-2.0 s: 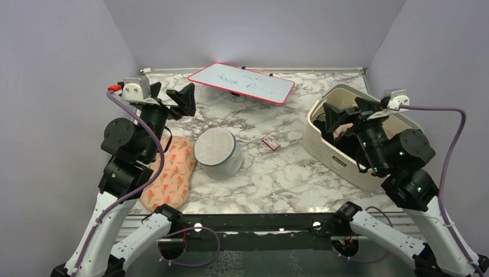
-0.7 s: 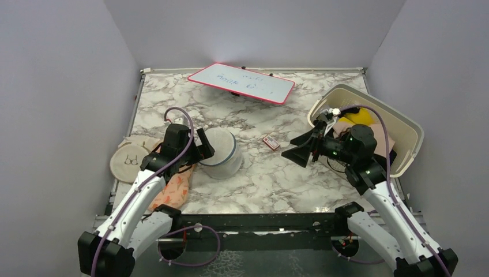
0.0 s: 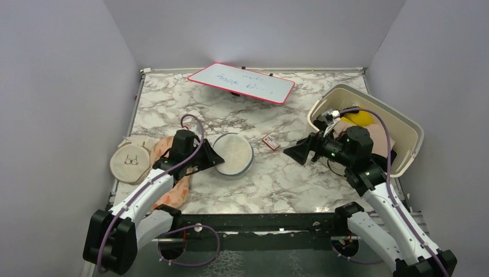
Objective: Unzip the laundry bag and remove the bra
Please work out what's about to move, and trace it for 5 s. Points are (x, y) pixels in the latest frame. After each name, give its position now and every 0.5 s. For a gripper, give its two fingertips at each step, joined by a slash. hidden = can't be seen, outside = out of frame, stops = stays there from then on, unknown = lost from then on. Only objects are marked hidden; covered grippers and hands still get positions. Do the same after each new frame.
white mesh laundry bag: (232, 155) (244, 159) (254, 163) (255, 165) (256, 168) (257, 170) (258, 171) (258, 171) (259, 172) (257, 175) (257, 178)
robot's left gripper: (221, 161)/(223, 160) (240, 156)/(241, 156) (243, 163)/(244, 165) (237, 149)/(243, 155) (224, 143)/(242, 153) (250, 153)/(261, 173) (267, 154)/(283, 172) (272, 161)/(284, 170) (271, 162)/(272, 163) (260, 168)/(261, 169) (261, 173)/(261, 174)
robot's right gripper: (284, 150)/(296, 142) (278, 163)/(285, 155) (275, 167)/(280, 159) (264, 178)/(265, 171) (262, 173)/(267, 164) (266, 169)/(274, 162) (285, 151)/(298, 146) (310, 144)/(326, 142) (294, 153)/(308, 146) (278, 166)/(283, 161) (273, 172)/(275, 167)

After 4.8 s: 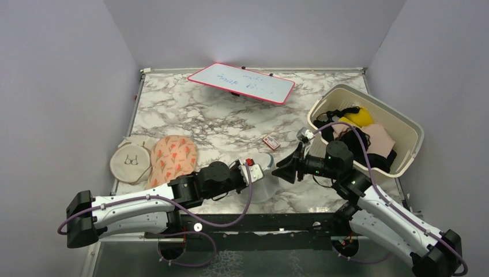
robot's left gripper: (259, 171)/(260, 173) (261, 174)/(262, 175) (261, 174)/(262, 176) (262, 174)/(262, 176) (261, 175)/(262, 176) (261, 175)/(262, 177) (261, 175)/(262, 176) (261, 174)/(262, 176) (259, 170)/(260, 172) (254, 163)/(256, 167) (263, 163)/(275, 176)
robot's right gripper: (272, 171)/(276, 164) (271, 173)/(273, 169) (270, 178)/(271, 173) (272, 174)/(272, 172) (270, 173)/(271, 171) (271, 173)/(272, 172) (271, 173)/(272, 172) (274, 167)/(275, 166) (276, 161)/(277, 160) (271, 154)/(272, 153) (271, 159)/(272, 158)

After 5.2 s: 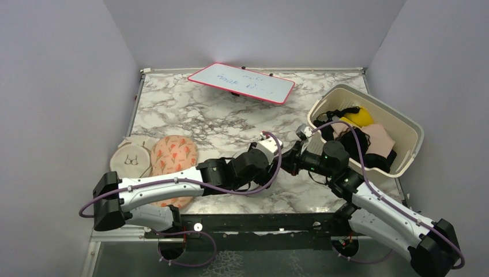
robot's left gripper: (264, 163)/(276, 172) (264, 165)/(266, 166) (264, 162)/(265, 163) (262, 171)/(263, 173) (262, 171)/(263, 173) (260, 152)/(261, 154) (256, 167)/(260, 173) (258, 160)/(263, 164) (262, 157)/(263, 159) (259, 158)/(259, 160) (248, 155)/(249, 157)
robot's right gripper: (271, 160)/(272, 159) (272, 163)/(272, 162) (274, 156)/(275, 155) (274, 156)/(275, 155) (275, 161)/(275, 160) (269, 151)/(269, 151) (268, 160)/(268, 159) (268, 161)/(269, 160) (268, 159)/(269, 158) (269, 154)/(269, 154) (265, 152)/(266, 152)

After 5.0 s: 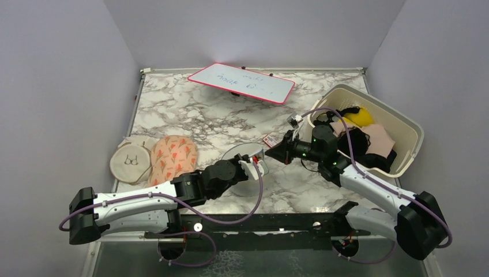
robot's left gripper: (248, 155)/(249, 157) (250, 158)/(257, 169) (253, 160)/(255, 164) (258, 162)/(259, 164) (257, 159)/(258, 161) (246, 154)/(250, 158) (248, 151)/(257, 161) (249, 148)/(258, 160) (255, 153)/(256, 155) (254, 155)/(255, 157) (246, 151)/(250, 157)
robot's right gripper: (265, 153)/(265, 152) (264, 160)/(264, 159) (265, 164)/(265, 163) (266, 159)/(267, 158) (268, 149)/(269, 148) (265, 151)/(265, 150) (265, 153)/(266, 152) (266, 153)/(266, 152) (266, 155)/(267, 154) (266, 153)/(266, 153) (264, 151)/(265, 150)

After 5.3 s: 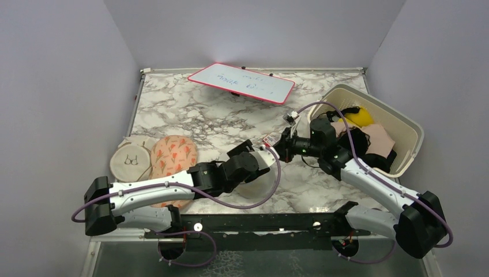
yellow bra: hidden hidden hidden (253, 177) (254, 179) (253, 177) (253, 173) (253, 170) (257, 172) (253, 164) (255, 164)
robot's left gripper: (245, 149)/(255, 162) (252, 149)/(259, 159) (255, 152)/(256, 154) (253, 157)/(254, 159) (254, 160)/(255, 162) (257, 159)/(257, 161) (252, 149)/(253, 151) (246, 138)/(247, 139) (253, 141)/(254, 142) (234, 133)/(242, 136) (208, 125)/(230, 133)
robot's right gripper: (265, 153)/(265, 152) (266, 154)/(267, 153) (266, 155)/(267, 154) (262, 155)/(263, 154) (258, 157)/(258, 156) (256, 154)/(256, 153) (261, 148)/(269, 141) (270, 154)/(277, 145) (259, 165)/(263, 159) stops

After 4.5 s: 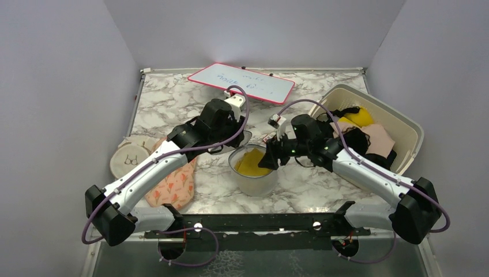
yellow bra: (253, 164) (254, 165) (258, 164) (258, 163) (256, 159) (255, 156) (257, 144) (279, 123) (336, 111) (341, 116) (332, 122)
robot's left gripper: (236, 133)/(243, 136) (208, 126)/(230, 133) (212, 141)/(234, 149) (202, 141)/(225, 149) (197, 138)/(221, 145) (196, 137)/(221, 145) (196, 137)/(220, 144) (193, 135)/(217, 141) stops
robot's right gripper: (258, 165)/(265, 158) (258, 164)/(265, 157) (253, 157)/(262, 149) (253, 159)/(260, 152) (249, 167)/(253, 162) (253, 152)/(254, 151) (259, 137)/(260, 136) (286, 107)/(287, 107) (346, 100)/(348, 101) (349, 97)/(351, 98) (337, 123)/(341, 126)

